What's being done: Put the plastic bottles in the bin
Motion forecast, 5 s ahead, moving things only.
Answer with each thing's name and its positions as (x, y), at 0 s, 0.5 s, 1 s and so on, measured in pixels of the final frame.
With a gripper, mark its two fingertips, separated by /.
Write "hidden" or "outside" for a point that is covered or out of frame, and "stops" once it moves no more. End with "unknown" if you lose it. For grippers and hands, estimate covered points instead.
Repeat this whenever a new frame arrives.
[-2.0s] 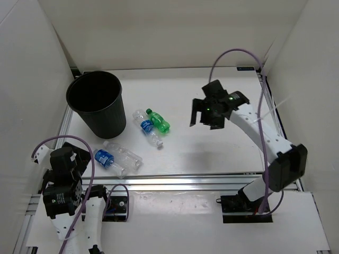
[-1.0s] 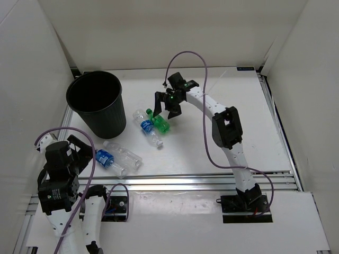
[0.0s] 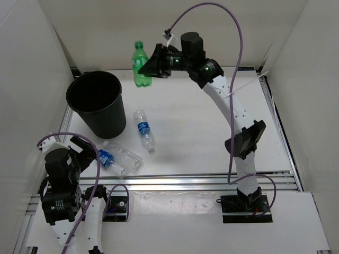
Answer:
green plastic bottle: (141, 66) (105, 83) (99, 107) hidden hidden hidden hidden hidden hidden hidden hidden
clear bottle with blue label: (145, 130) (145, 130) (145, 130) (144, 131) (141, 132) (144, 126) (141, 103) (121, 60) (115, 60) (130, 117) (169, 179)
robot's left gripper: (76, 158)/(92, 144) (77, 152)/(95, 139) (79, 155)/(94, 141) (87, 162)/(100, 149) (86, 165)/(102, 152) (86, 168)/(102, 155) (88, 166)/(102, 151) (87, 159)/(103, 147) (87, 154)/(104, 142) (92, 165)/(108, 154) (96, 164)/(111, 152)
robot's right gripper: (138, 73)/(144, 76) (99, 81)/(112, 81) (235, 1)/(239, 1) (143, 120)/(158, 121) (138, 133)/(152, 134) (140, 136)/(148, 137) (136, 96)/(142, 97) (112, 70)/(119, 70) (104, 61)/(111, 60) (99, 76)/(110, 72) (230, 40)/(242, 40)

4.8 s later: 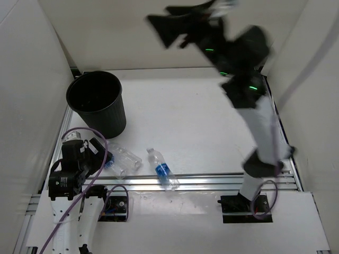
clear bottle with blue label: (164, 170) (178, 194) (184, 193) (181, 194) (181, 193) (175, 181) (159, 144) (146, 98) (126, 65) (115, 65) (111, 81)
robot's right gripper: (146, 18)/(165, 10) (184, 130)/(202, 135) (192, 190)/(211, 191) (177, 188)/(195, 187) (170, 191)/(186, 188) (167, 186)/(177, 183) (150, 146)/(161, 144) (146, 94)/(156, 95) (120, 61)/(127, 62) (99, 56)/(106, 54) (98, 59)/(110, 56)

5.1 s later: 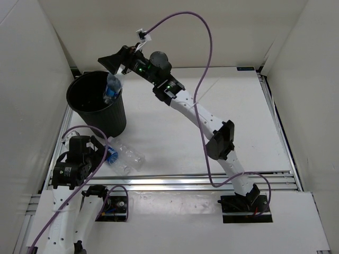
clear bottle with blue label: (112, 89) (91, 105) (89, 106) (89, 106) (90, 105) hidden hidden hidden (89, 105) stops
clear bottle with blue label: (114, 158) (114, 158) (114, 158) (114, 158) (114, 160) (100, 130) (93, 103) (99, 99) (104, 103) stops
clear unlabelled bottle: (128, 152) (128, 152) (128, 152) (128, 152) (129, 151) (127, 154) (124, 156) (124, 156) (124, 156) (123, 156) (123, 143)
robot's left gripper: (93, 166)/(108, 153) (95, 164)/(106, 149) (107, 166)/(113, 150) (108, 165)/(114, 149) (111, 167)/(116, 154) (102, 141)/(105, 126) (76, 89)/(85, 74) (77, 105)/(87, 88) (115, 159)/(122, 146) (119, 164)/(126, 149) (121, 148)/(125, 139)
robot's right gripper: (100, 57)/(113, 54) outside (185, 96)/(197, 111) (193, 85)/(203, 100) (198, 83)/(206, 99) (200, 84)/(208, 100) (200, 84)/(208, 100) (206, 88)/(213, 104) (206, 92)/(214, 107) stops

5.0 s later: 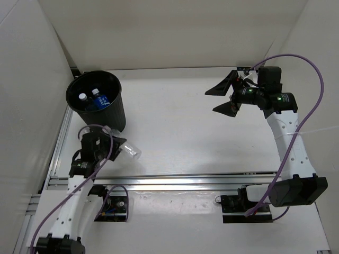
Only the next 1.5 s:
clear unlabelled bottle: (123, 143) (85, 60) (91, 79) (96, 93)
robot's left gripper: (121, 148)/(125, 139) (85, 69)/(93, 59) (75, 83)/(91, 69) (74, 132)/(90, 119)
robot's right gripper: (206, 93)/(213, 108) (204, 94)/(211, 109) (207, 95)/(214, 111) (214, 100)/(222, 114)

